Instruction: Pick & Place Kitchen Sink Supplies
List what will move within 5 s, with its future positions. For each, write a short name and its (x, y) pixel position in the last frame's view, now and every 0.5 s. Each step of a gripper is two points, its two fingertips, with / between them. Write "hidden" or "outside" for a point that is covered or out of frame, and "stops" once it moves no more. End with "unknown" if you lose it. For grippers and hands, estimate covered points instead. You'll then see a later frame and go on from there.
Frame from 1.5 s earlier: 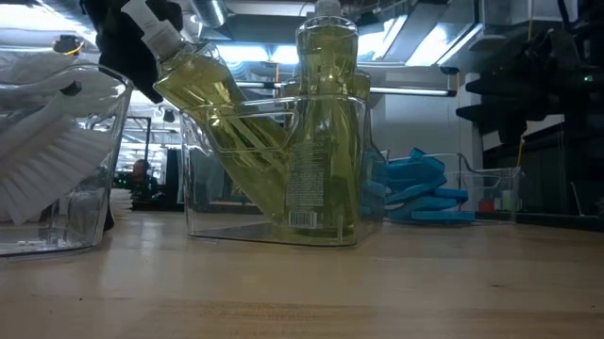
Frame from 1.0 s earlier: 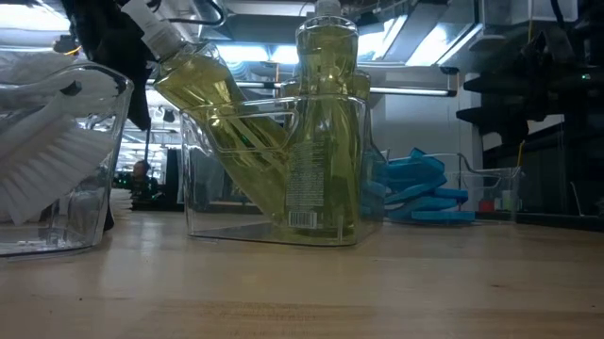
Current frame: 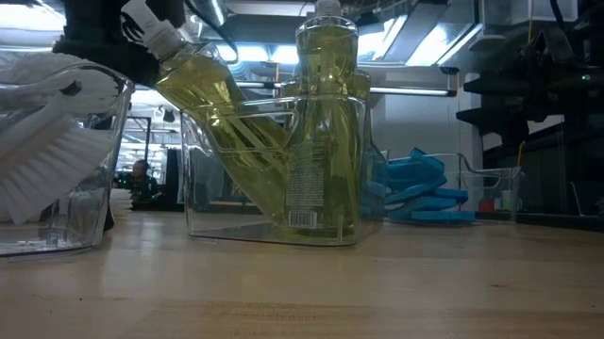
black-handled dish brush: (72, 211) (72, 211) (72, 211) (72, 211) (72, 211) (85, 210) (99, 207) (109, 204) stops
robot's left gripper: (112, 156)/(111, 156) (109, 170)/(93, 172) (130, 169)/(109, 174) (114, 167)/(89, 166) (113, 192)/(88, 190) (107, 205)/(79, 204) (131, 192)/(122, 198) (152, 158)/(147, 161) (171, 173)/(164, 183) (192, 175)/(191, 182) (157, 190)/(144, 194)

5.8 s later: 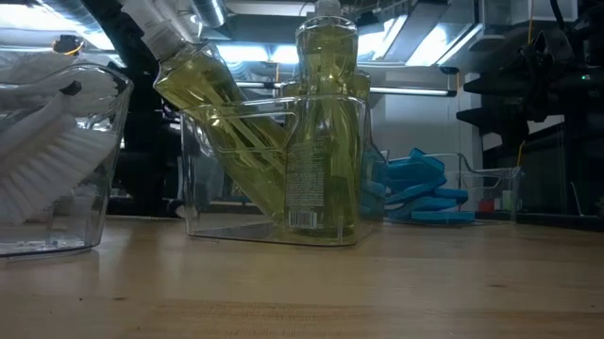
black-handled dish brush: (130, 204) (167, 135) (179, 14) hidden hidden hidden hidden (38, 9) (34, 26) (29, 47) (24, 68)
robot's left gripper: (154, 210)/(148, 215) (189, 150)/(190, 152) (208, 47)/(211, 42) outside outside outside outside (15, 6)/outside outside outside (47, 17)/outside

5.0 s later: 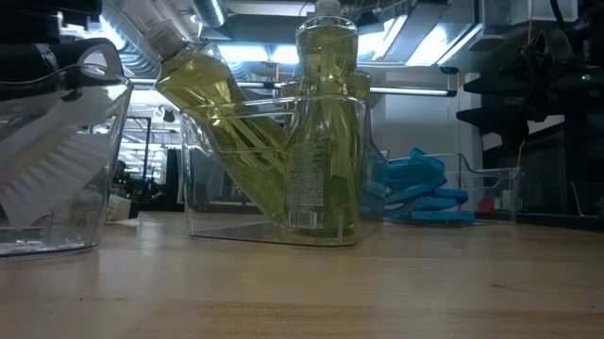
white dish brush: (83, 211) (83, 211) (83, 211) (83, 211) (83, 211) (83, 211) (90, 211) (109, 211) (106, 187) (87, 146) (109, 73)
robot's left gripper: (47, 17)/outside (132, 108)/(133, 84) (125, 121)/(125, 115) (93, 143)/(86, 141) (82, 156)/(72, 156) (67, 182)/(50, 183) (73, 200)/(54, 202) (77, 216)/(67, 218) (101, 193)/(100, 193) (138, 138)/(140, 136) (190, 41)/(190, 29)

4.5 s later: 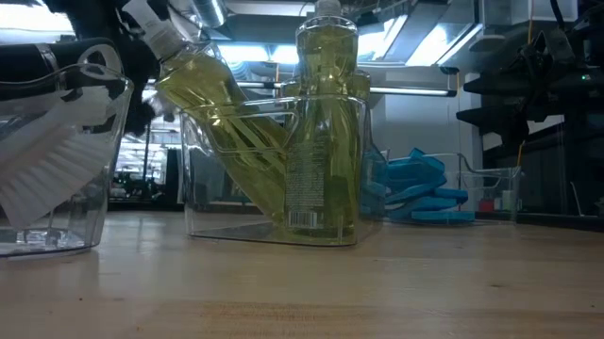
white dish brush: (87, 146) (109, 73) hidden hidden (68, 9) (41, 24) (33, 24) stops
robot's left gripper: (138, 138)/(140, 136) (190, 41)/(190, 29) outside outside outside outside outside outside outside (201, 31)/(192, 9) (185, 59)/(176, 46)

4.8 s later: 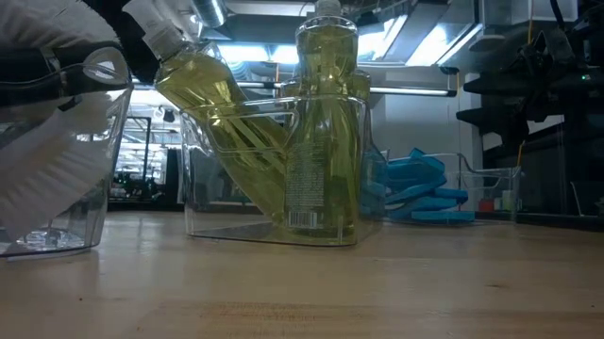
robot's left gripper: (193, 52)/(184, 36) (182, 74)/(175, 64) (179, 80)/(173, 72) (168, 82)/(161, 75) (168, 90)/(161, 85) stops

